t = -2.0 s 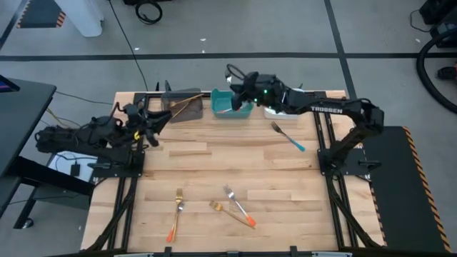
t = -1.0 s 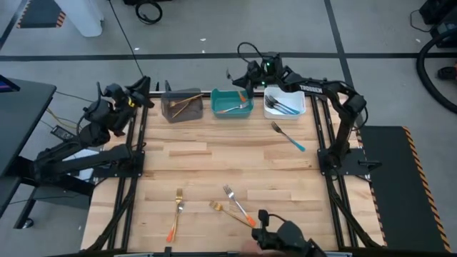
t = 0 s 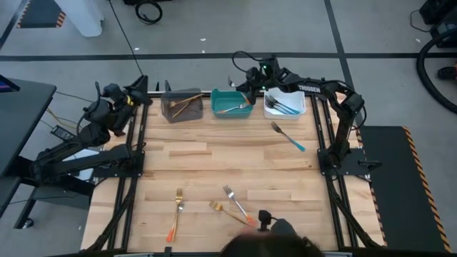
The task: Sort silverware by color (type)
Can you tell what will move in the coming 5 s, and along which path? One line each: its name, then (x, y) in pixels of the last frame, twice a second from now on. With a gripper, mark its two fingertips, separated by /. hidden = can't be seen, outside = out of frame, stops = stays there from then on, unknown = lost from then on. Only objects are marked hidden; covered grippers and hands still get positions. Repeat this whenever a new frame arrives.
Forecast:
orange-handled fork: (240, 91) (235, 99) (231, 104) stops
robot's left gripper: (145, 76)/(148, 76) (146, 76)/(150, 77) (154, 78)/(158, 80) (178, 113)/(180, 116) (169, 152)/(170, 154) (166, 174)/(168, 175) (170, 187)/(173, 188) (170, 200)/(175, 201) (174, 207)/(178, 208) (174, 207)/(178, 208) (180, 211)/(180, 211)
robot's right gripper: (236, 90)/(236, 89) (234, 93)/(234, 91) (234, 79)/(235, 76) (246, 97)/(248, 94) (256, 119)/(258, 116) (266, 127)/(268, 124) (267, 132)/(268, 129) stops

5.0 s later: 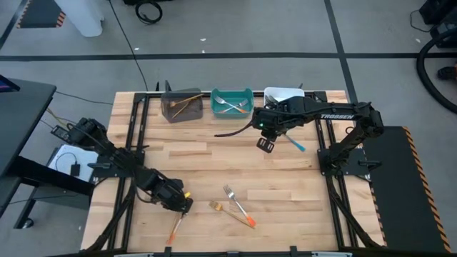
gold fork: (177, 213) (173, 202) (180, 165) (179, 132) (177, 99) (183, 101) (186, 104) stops
robot's left gripper: (180, 211)/(180, 211) (175, 196)/(176, 196) (182, 158)/(182, 158) (185, 121)/(186, 121) (174, 89)/(174, 89) (178, 96)/(179, 97) (178, 82)/(181, 85) (170, 52)/(174, 55) stops
robot's right gripper: (265, 135)/(266, 131) (261, 129)/(263, 126) (257, 115)/(259, 112) (259, 102)/(261, 100) (264, 89)/(267, 87) (269, 77)/(272, 75) (274, 76)/(277, 75) (287, 113)/(290, 111) (286, 133)/(287, 131) (283, 134)/(285, 132) (285, 136)/(286, 134)

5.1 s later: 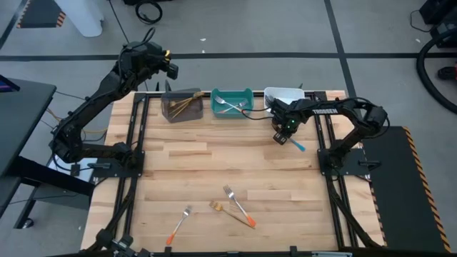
blue-handled fork: (288, 136) (286, 113) (285, 89) (282, 103) stops
robot's left gripper: (167, 52)/(171, 54) (167, 52)/(171, 54) (167, 54)/(171, 57) (166, 54)/(170, 56) (166, 54)/(170, 56) (173, 64)/(177, 67) (177, 95)/(180, 98) (169, 123)/(172, 126) (171, 139)/(173, 142) (169, 155)/(172, 158) (170, 180)/(173, 183)
robot's right gripper: (284, 136)/(285, 135) (272, 124)/(272, 124) (280, 86)/(280, 86) (280, 91)/(282, 89) (278, 72)/(281, 70) (273, 59)/(276, 56) (266, 68)/(268, 65) (258, 96)/(261, 93) (264, 119)/(267, 116) (265, 135)/(268, 132) (266, 142)/(269, 139)

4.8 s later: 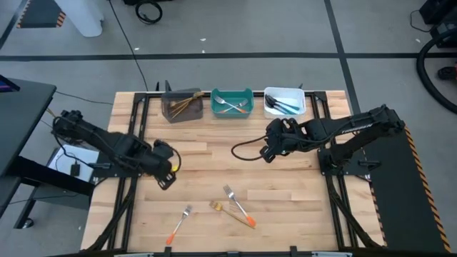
orange-handled fork: (179, 225) (179, 225) (179, 225) (179, 225) (179, 224) (194, 178) (207, 145) (218, 127) (228, 110) (231, 107) (233, 109)
robot's left gripper: (165, 170)/(168, 173) (179, 203)/(182, 206) (177, 218)/(181, 220) (178, 221)/(182, 223) (180, 224)/(180, 224) (202, 188)/(202, 188) (215, 109)/(215, 109) (219, 81)/(219, 81) (225, 93)/(225, 95) (221, 92)/(223, 95) (196, 106)/(198, 109)
robot's right gripper: (265, 140)/(268, 137) (268, 148)/(271, 145) (269, 154)/(271, 151) (269, 154)/(271, 151) (270, 156)/(272, 153) (270, 150)/(272, 147) (271, 117)/(274, 114) (271, 93)/(274, 91) (277, 86)/(280, 85) (276, 91)/(279, 89) (266, 119)/(269, 117)

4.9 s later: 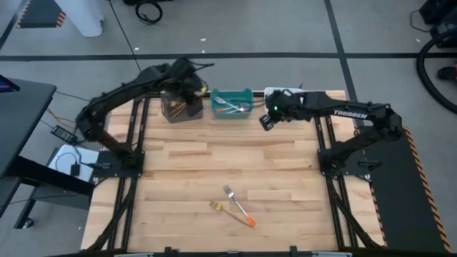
gold fork: (231, 214) (231, 214) (231, 214) (231, 214) (233, 212) (233, 192) (228, 156) (222, 126) (217, 97) (216, 91) (216, 91)
orange-handled fork: (240, 206) (240, 206) (240, 206) (240, 206) (240, 203) (242, 198) stops
robot's left gripper: (200, 101)/(202, 104) (197, 139)/(198, 141) (200, 173)/(200, 176) (195, 180)/(195, 184) (193, 181)/(193, 185) (194, 180)/(194, 184) (206, 152)/(206, 155) (205, 106)/(207, 108) (201, 91)/(203, 92) (199, 86)/(201, 87) (204, 85)/(205, 86)
robot's right gripper: (269, 113)/(272, 111) (253, 154)/(255, 152) (238, 202)/(239, 198) (224, 213)/(225, 209) (228, 212)/(229, 209) (227, 208)/(227, 207) (213, 149)/(214, 148) (213, 104)/(214, 104) (212, 94)/(212, 93) stops

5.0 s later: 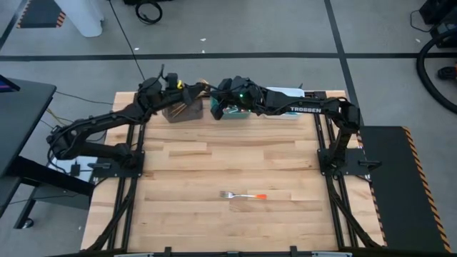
gold fork: (216, 91) (215, 90) (199, 83) (179, 100) (178, 104) (176, 109) (177, 112) stops
robot's left gripper: (204, 85)/(205, 86) (205, 85)/(205, 85) (198, 79)/(198, 79) (182, 91)/(182, 91) (176, 94)/(176, 94) (175, 97)/(175, 97) (179, 101)/(181, 103) (174, 90)/(177, 93) (164, 112)/(166, 114) (169, 140)/(170, 143) (176, 146)/(176, 150)
robot's right gripper: (210, 94)/(210, 94) (210, 94)/(211, 94) (210, 91)/(213, 87) (217, 85)/(221, 82) (221, 80)/(224, 76) (221, 79)/(224, 76) (221, 79)/(225, 76) (226, 81)/(229, 77) (230, 116)/(232, 111) (234, 165)/(235, 160) (243, 194)/(243, 189)

